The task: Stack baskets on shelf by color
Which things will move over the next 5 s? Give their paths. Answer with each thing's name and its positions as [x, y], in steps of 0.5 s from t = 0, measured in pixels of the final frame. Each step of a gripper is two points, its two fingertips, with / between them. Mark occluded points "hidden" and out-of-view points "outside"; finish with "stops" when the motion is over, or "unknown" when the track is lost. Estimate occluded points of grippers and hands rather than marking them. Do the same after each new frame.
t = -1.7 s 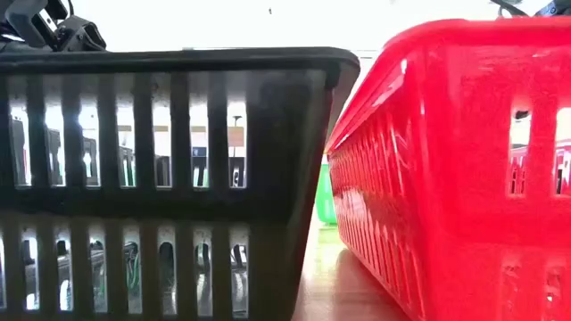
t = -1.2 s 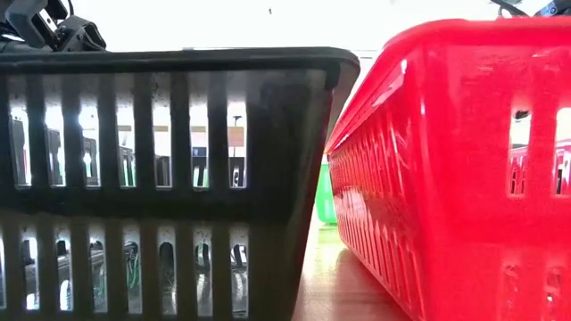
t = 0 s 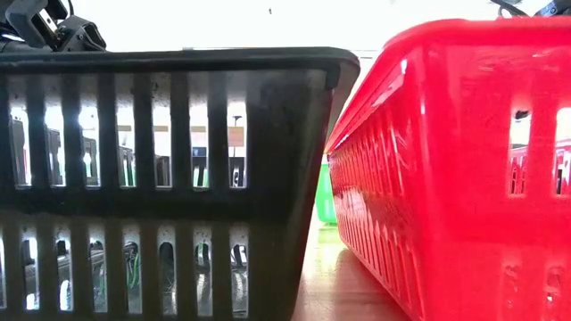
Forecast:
robot's right gripper: [448, 111]/[444, 117] [448, 111]/[444, 117] [448, 111]/[444, 117] [448, 111]/[444, 117] [448, 110]/[444, 117] [446, 102]/[442, 110] [439, 29]/[436, 42] outside [400, 14]/[401, 19] [370, 71]/[371, 73] [362, 131]/[362, 130]

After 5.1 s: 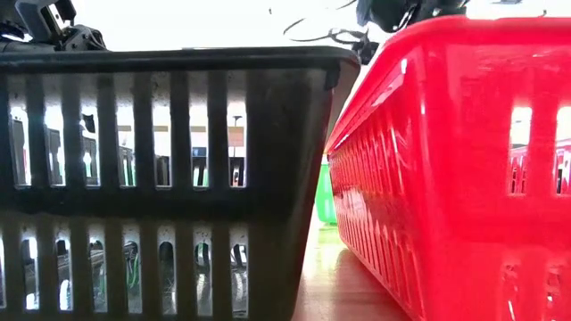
red plastic basket: hidden hidden hidden hidden hidden hidden hidden hidden [298, 55] [284, 27] [268, 28]
robot's right gripper: [363, 141]/[362, 140] [364, 172]/[363, 169] [363, 178]/[362, 174] [365, 185]/[365, 182] [369, 191]/[369, 189] [368, 186]/[368, 186] [347, 156]/[347, 156] [320, 96]/[320, 96] [293, 40]/[293, 40] [278, 20]/[278, 20] [262, 32]/[262, 32]

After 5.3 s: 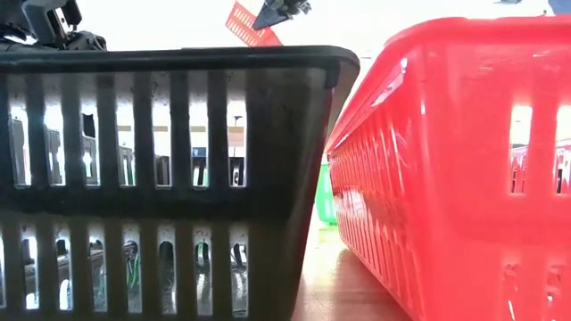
red plastic basket: [254, 31] hidden hidden hidden [243, 105] stops
robot's left gripper: [147, 94]/[143, 77] [147, 99]/[143, 82] [147, 99]/[143, 83] [147, 99]/[143, 83] [147, 99]/[144, 82] [147, 99]/[144, 82] [147, 100]/[143, 81] [148, 99]/[143, 81] [143, 68]/[133, 48] [129, 63]/[114, 44] [119, 113]/[100, 97]
robot's right gripper: [254, 31]/[254, 31] [246, 73]/[246, 73] [248, 95]/[248, 95] [247, 102]/[247, 102] [251, 106]/[251, 106] [251, 106]/[253, 105] [245, 99]/[247, 98] [243, 93]/[247, 93] [251, 58]/[256, 57] [266, 28]/[271, 29] [278, 11]/[283, 14]

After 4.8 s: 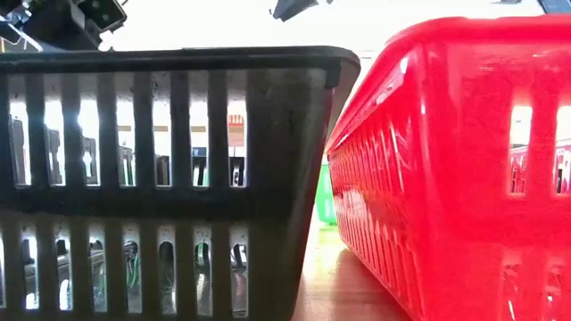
green plastic basket: [100, 182] [100, 182] [100, 182] [107, 171] [129, 124] [110, 73] [101, 71] [104, 71] hidden hidden [118, 109]
robot's left gripper: [125, 85]/[107, 67] [103, 143]/[81, 131] [104, 180]/[84, 177] [89, 176]/[87, 176] [99, 86]/[99, 85] [93, 65]/[93, 65] [90, 66]/[90, 66] [92, 71]/[92, 71] [104, 71]/[104, 71] [102, 88]/[102, 88] [100, 100]/[100, 100]

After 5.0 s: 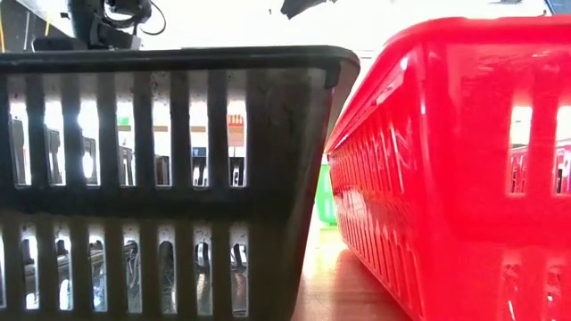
robot's left gripper: [100, 100]/[100, 100] [98, 100]/[96, 100] [99, 99]/[94, 100] [96, 91]/[91, 93] [104, 91]/[99, 93] [104, 92]/[101, 94] [113, 88]/[109, 85] [91, 63]/[86, 54] [69, 42]/[62, 31] stops
robot's right gripper: [282, 14]/[286, 17] [282, 14]/[286, 17] [282, 14]/[286, 17] [276, 2]/[280, 7] outside outside outside outside outside outside outside

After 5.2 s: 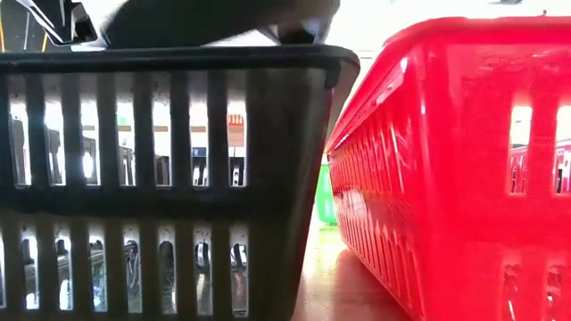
black plastic basket: [156, 185] [156, 185] [139, 139] [125, 99] [112, 61] [109, 36] [148, 62] [164, 55] [176, 65] [176, 87] [179, 98]
robot's left gripper: [68, 40]/[61, 29] [68, 40]/[61, 29] [68, 40]/[61, 29] [68, 40]/[61, 29] [68, 40]/[61, 29] [82, 51]/[77, 43] [83, 52]/[80, 44] [89, 56]/[87, 50] stops
robot's right gripper: outside/[92, 68] [36, 161]/[138, 189] [101, 169]/[106, 171] outside outside [109, 1]/[109, 1] [151, 54]/[151, 54] [162, 51]/[162, 51] [169, 61]/[169, 61] [170, 79]/[170, 79] [176, 93]/[176, 93]

